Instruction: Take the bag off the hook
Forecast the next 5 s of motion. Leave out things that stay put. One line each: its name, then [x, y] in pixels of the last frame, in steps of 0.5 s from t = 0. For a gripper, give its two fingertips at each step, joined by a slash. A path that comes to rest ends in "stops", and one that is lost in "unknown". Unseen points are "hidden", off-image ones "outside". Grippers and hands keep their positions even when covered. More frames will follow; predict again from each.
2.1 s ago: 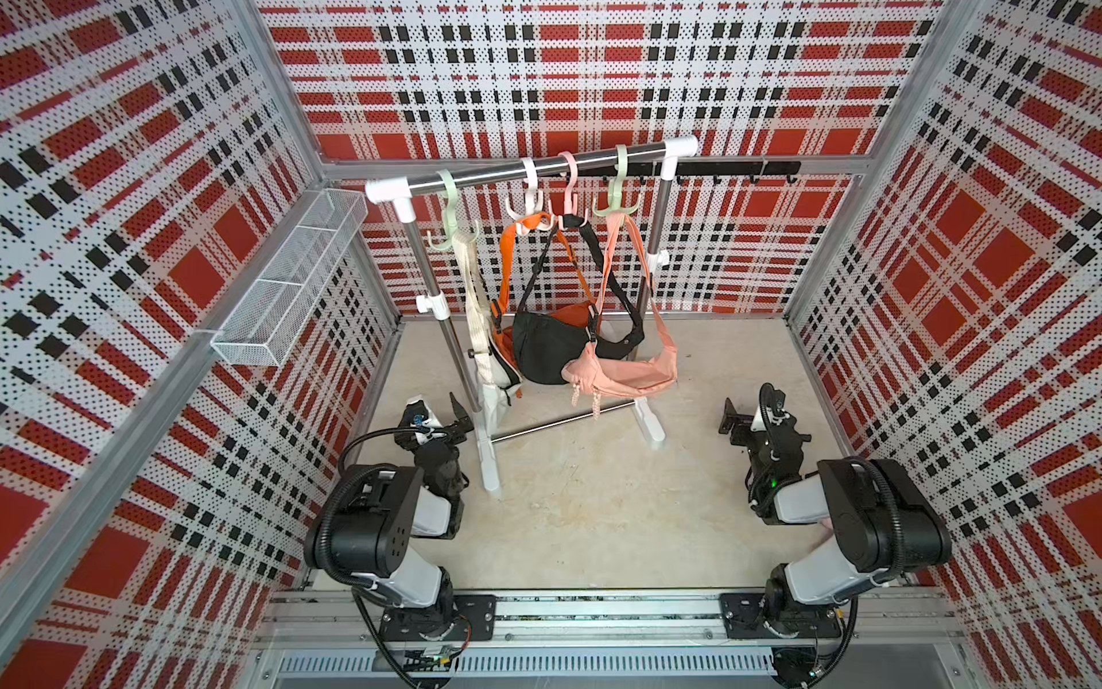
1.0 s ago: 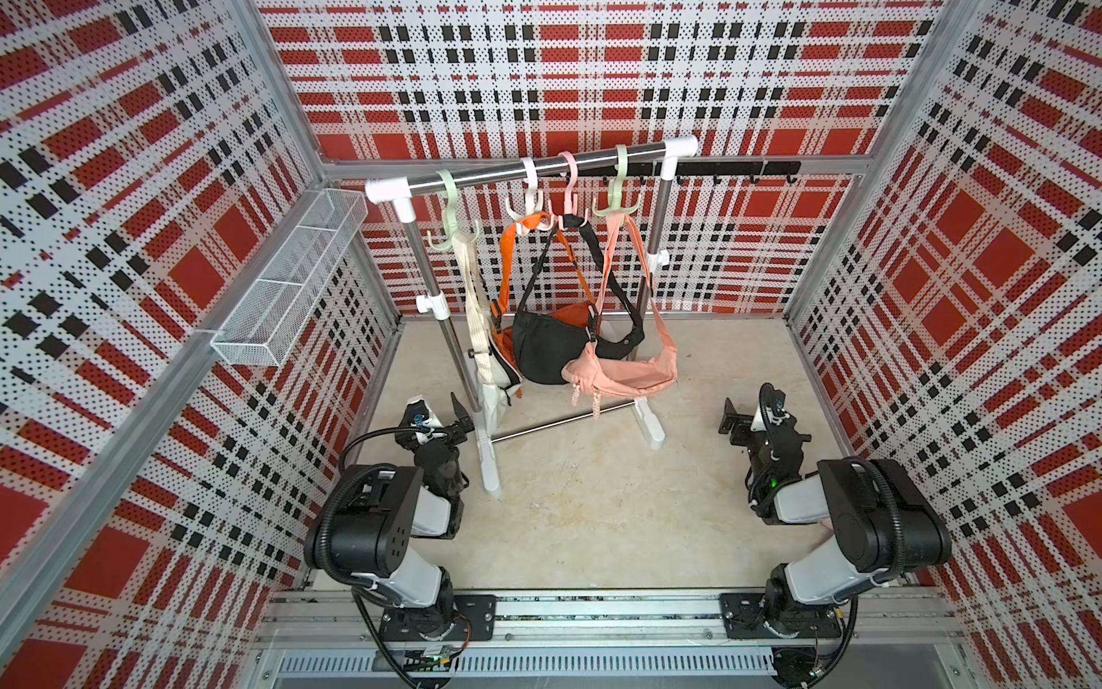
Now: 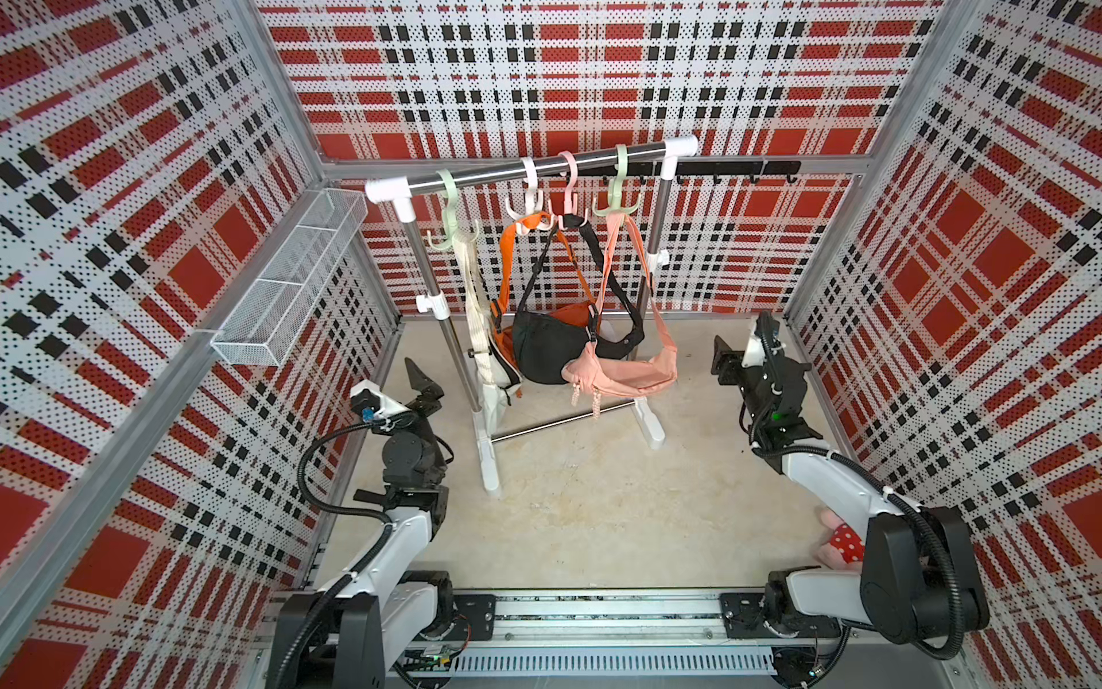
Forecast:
pink sling bag: [620, 351] [620, 351] [620, 351] [618, 351] [616, 351] [616, 351] [613, 351] [608, 350] [604, 342] [601, 336] [596, 333]
black sling bag: [565, 332] [565, 332] [565, 332] [563, 332] [563, 332] [563, 332] [558, 331] [551, 326] [547, 311] [545, 300] [542, 297]
metal garment rack: [544, 296] [544, 296] [544, 296] [542, 296] [542, 296] [542, 296] [539, 295] [535, 286] [537, 272] [536, 265] [532, 261]
orange sling bag: [546, 322] [546, 322] [546, 322] [544, 322] [544, 322] [544, 322] [541, 320] [539, 315] [543, 304] [544, 297] [541, 295]
cream sling bag: [487, 350] [487, 350] [487, 350] [487, 350] [487, 350] [486, 350] [482, 346] [477, 334] [478, 318] [479, 310] [476, 308]
robot's left gripper: [372, 384]/[409, 361] [391, 356]/[421, 343] [415, 347]/[445, 341] [419, 344]/[446, 341] [425, 341]/[450, 338] [431, 328]/[451, 326] [434, 317]/[449, 316] [435, 299]/[448, 298] [441, 278]/[453, 277] [442, 267]/[455, 266] [441, 259]/[458, 257]
robot's right gripper: [719, 338]/[752, 339] [696, 279]/[712, 279] [656, 280]/[670, 277] [642, 284]/[656, 276] [637, 280]/[650, 272] [638, 273]/[646, 267] [635, 274]/[642, 268] [633, 273]/[641, 267] [631, 267]/[640, 262] [629, 261]/[639, 256] [627, 256]/[636, 251]

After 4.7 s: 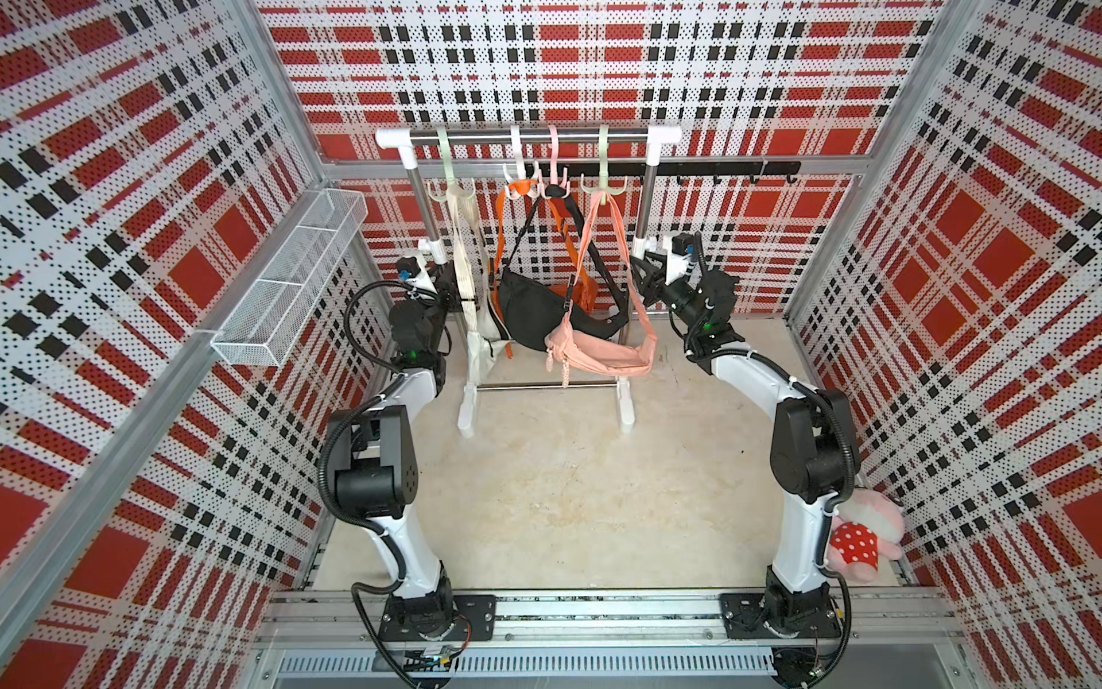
robot's left gripper: [443, 263]/[455, 262] [432, 259]/[453, 257] [414, 267]/[435, 263] [409, 251]/[430, 248] [380, 242]/[403, 237] [372, 229]/[391, 224] [403, 179]/[428, 179] [527, 218]/[555, 228] [557, 249]/[580, 261] [562, 253]/[570, 257] [549, 256]/[572, 266]
robot's right gripper: [628, 257]/[637, 253] [627, 256]/[640, 251] [645, 250]/[662, 246] [652, 256]/[670, 254] [659, 250]/[677, 247] [660, 257]/[677, 254] [657, 265]/[673, 262] [633, 279]/[648, 273] [619, 290]/[634, 283] [617, 290]/[619, 288] [614, 293]/[630, 285]

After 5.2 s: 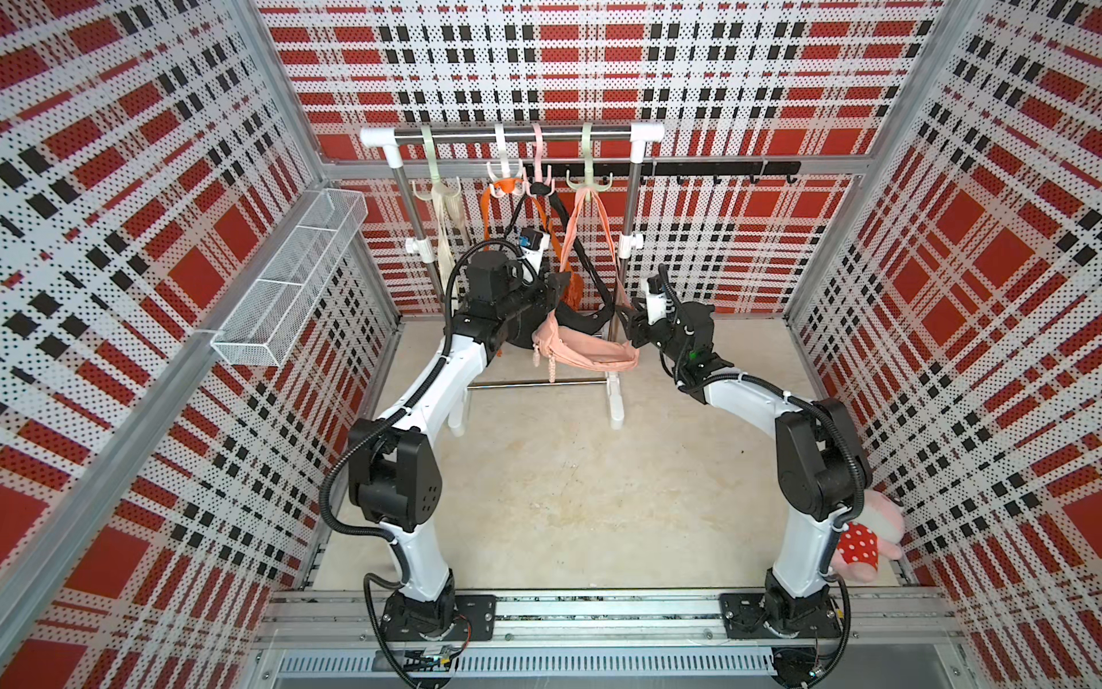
pink sling bag: [584, 327] [580, 326] [586, 303] [613, 304] [661, 353] [684, 441] [691, 434] [703, 428] [710, 425] stops
robot's left gripper: [551, 265]/[571, 275] [553, 270]/[557, 272] [544, 255]/[548, 257] [542, 235]/[546, 237] [613, 322]/[617, 326] [640, 387]/[644, 390] [652, 403]/[656, 404] [667, 393]/[671, 394] [677, 394]/[687, 399] [665, 376]/[693, 393] [629, 339]/[662, 356]
robot's right gripper: [615, 307]/[631, 300] [626, 316]/[626, 315] [642, 280]/[643, 280] [668, 252]/[669, 252] [720, 318]/[721, 318] [752, 396]/[753, 396] [741, 417]/[742, 417] [758, 411]/[759, 411] [758, 400]/[776, 409] [771, 388]/[797, 400] [790, 371]/[817, 384]

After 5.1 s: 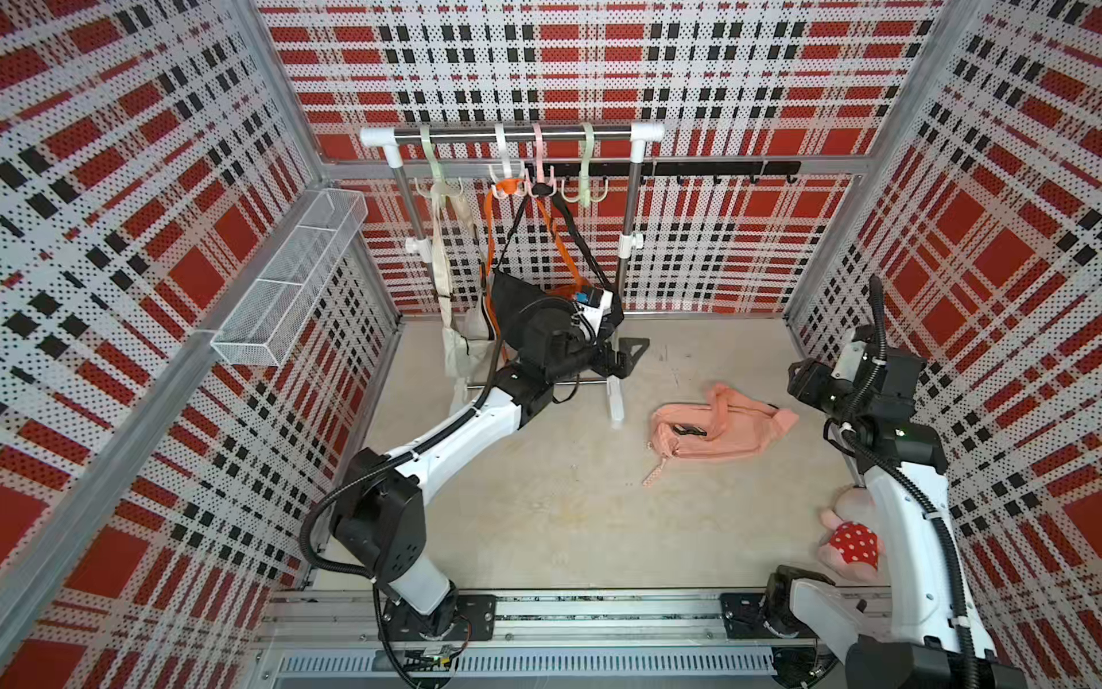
robot's left gripper: [614, 327]/[648, 343] [539, 285]/[580, 297] [507, 260]/[546, 272] [483, 241]/[527, 253] [484, 249]/[527, 262] [479, 243]/[523, 261] [486, 232]/[519, 246] [495, 230]/[520, 241] [499, 235]/[520, 244] stops
robot's right gripper: [791, 367]/[817, 379] [745, 326]/[768, 332] [673, 289]/[693, 288] [649, 270]/[670, 267] [633, 276]/[654, 269] [618, 280]/[636, 271] [604, 280]/[621, 271] [595, 287]/[613, 276] [594, 289]/[612, 279] [595, 295]/[615, 285] [600, 306]/[616, 299]

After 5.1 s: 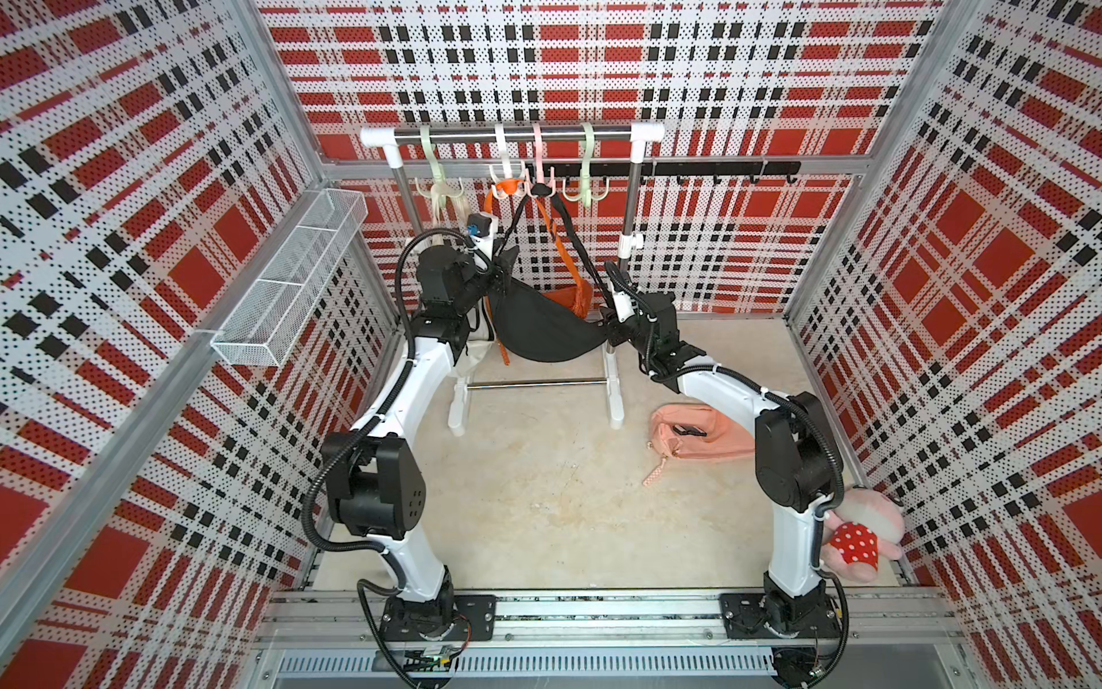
black sling bag: [548, 312] [548, 312] [551, 301] [556, 270] [561, 258] [562, 248] [565, 236] [560, 235] stops
robot's left gripper: [500, 241]/[517, 248] [507, 243]/[513, 246] [500, 238]/[501, 238] [494, 215]/[495, 215] [484, 186]/[486, 186] [474, 165]/[475, 165] [462, 141]/[463, 141] [487, 147]/[488, 146] [490, 120]/[491, 120] [502, 112]/[503, 112] [514, 106]/[515, 105]
robot's right gripper: [603, 307]/[616, 300] [611, 300]/[614, 299] [616, 277]/[618, 276] [629, 225]/[632, 224] [645, 208]/[648, 208] [658, 208]/[660, 208] [661, 179]/[663, 179] [647, 192]/[649, 193] [653, 205]/[655, 206] [648, 228]/[649, 228] [643, 227]/[644, 228]

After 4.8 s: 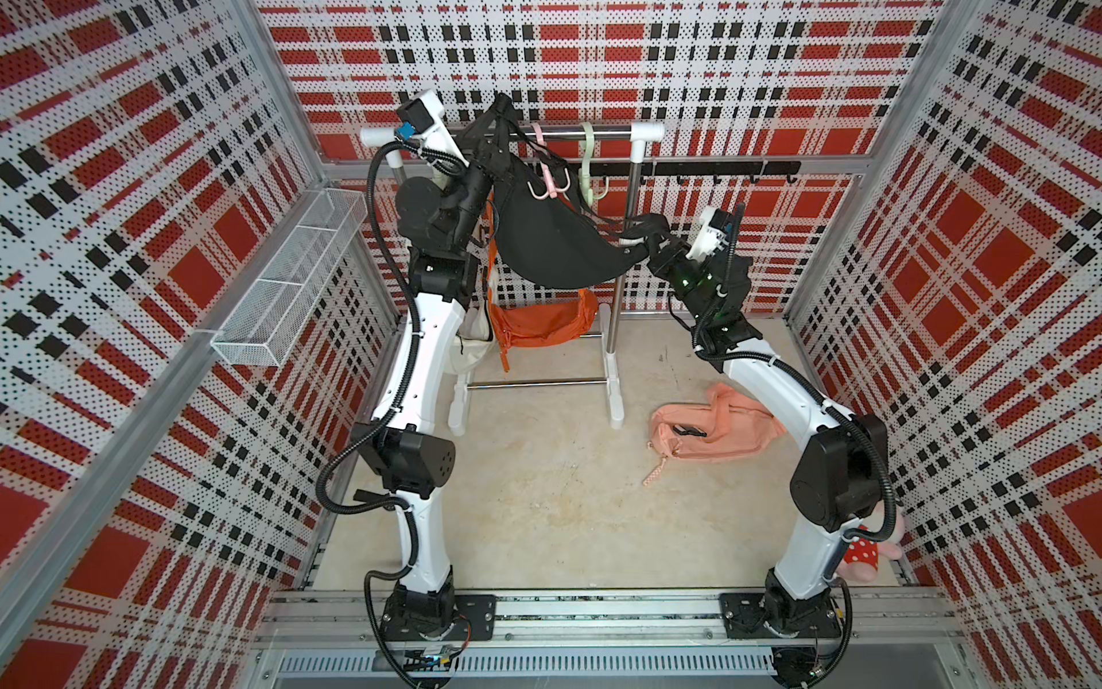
black sling bag: [556, 233] [544, 233] [560, 208] [573, 212] [566, 211] [558, 210] [556, 200] [553, 217] stops
robot's left gripper: [504, 104]/[505, 104] [518, 113]/[519, 113] [495, 87]/[496, 86] [491, 95]/[492, 95] [484, 82]/[484, 82] [491, 98]/[492, 98] [482, 90]/[482, 90] [468, 122]/[469, 122] [475, 184]/[475, 184] [478, 135]/[479, 135] [496, 164]/[497, 164]
robot's right gripper: [651, 228]/[652, 228] [616, 225]/[617, 226] [660, 179]/[661, 180] [687, 186]/[688, 187] [668, 151]/[669, 152] [651, 154]/[652, 155] [648, 146]/[649, 147] [658, 195]/[659, 195] [662, 236]/[663, 237] [661, 189]/[662, 189] [629, 210]/[631, 210]

